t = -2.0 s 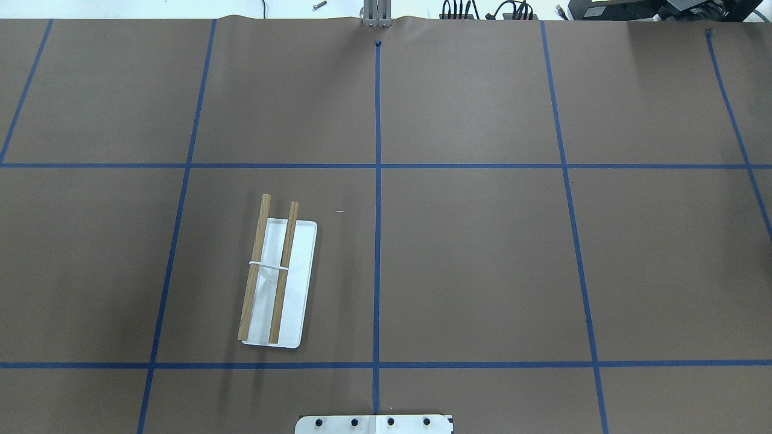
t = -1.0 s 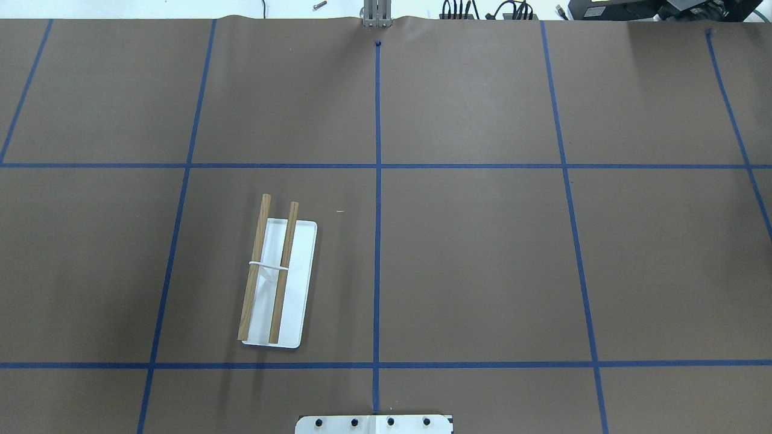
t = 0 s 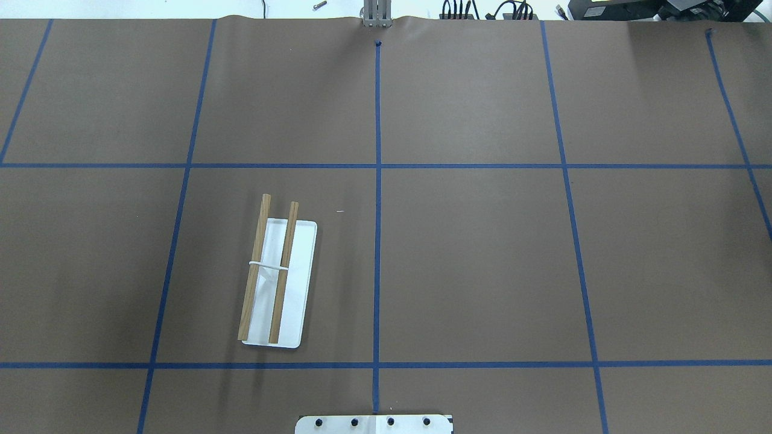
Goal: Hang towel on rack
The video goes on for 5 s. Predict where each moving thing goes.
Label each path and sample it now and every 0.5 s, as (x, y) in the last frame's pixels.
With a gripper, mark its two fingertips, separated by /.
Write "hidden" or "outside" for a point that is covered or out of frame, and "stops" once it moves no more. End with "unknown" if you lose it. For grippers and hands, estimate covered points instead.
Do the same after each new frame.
blue towel: hidden (767, 205) (751, 175) (658, 156) (565, 137) (475, 121) (418, 146) (383, 171) (369, 178) stops
robot's left gripper: outside outside outside outside (23, 86)/(61, 96) (145, 95)/(185, 87) (218, 109)/(257, 78) (278, 133)/(311, 92) (310, 159)/(341, 116) (330, 174)/(359, 135) (344, 169)/(358, 152)
robot's right gripper: outside outside outside (703, 65)/(704, 63) (581, 68)/(582, 66) (472, 81)/(474, 80) (412, 105)/(415, 104) (377, 132)/(380, 131) (357, 137)/(360, 136) (350, 139)/(353, 138) (351, 141)/(354, 140)

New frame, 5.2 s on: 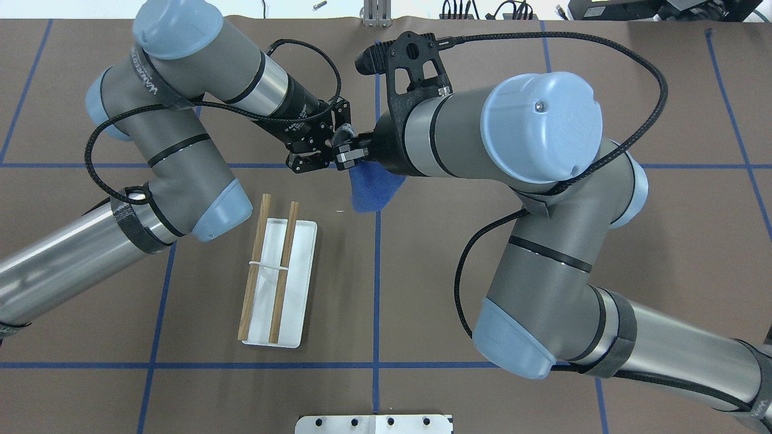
blue towel: (373, 178) (353, 181) (334, 183) (315, 186) (295, 216) (276, 243) (265, 246) (265, 252) (266, 244) (259, 238) (260, 234)
robot's left gripper: (350, 162)/(352, 159) (348, 152)/(349, 151) (333, 126)/(334, 125) (323, 159)/(324, 158) (307, 203)/(308, 202) (283, 238)/(284, 238) (267, 246)/(268, 245) (266, 254)/(267, 254) (266, 226)/(267, 225) (266, 199)/(293, 197) (249, 158)/(290, 152)
robot's right gripper: (351, 145)/(354, 143) (352, 164)/(383, 157) (392, 165)/(446, 155) (459, 140)/(509, 132) (512, 113)/(558, 100) (567, 90)/(609, 71) (600, 81)/(640, 59) (605, 80)/(646, 59) stops

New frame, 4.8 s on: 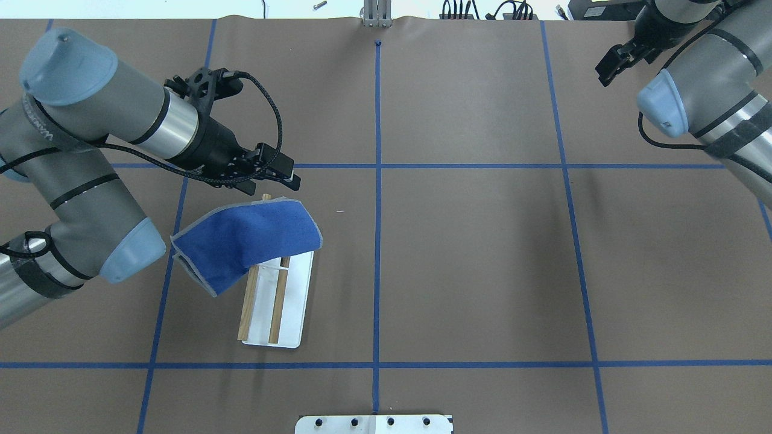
blue towel: (245, 240) (270, 230) stops
robot's left gripper: (256, 183)/(296, 179) (243, 132)/(285, 123) (205, 92)/(249, 79) (98, 61)/(148, 68) outside/(11, 75) outside outside stops
robot's right gripper: (606, 80)/(647, 58) (620, 72)/(662, 54) (704, 67)/(748, 56) outside outside stops

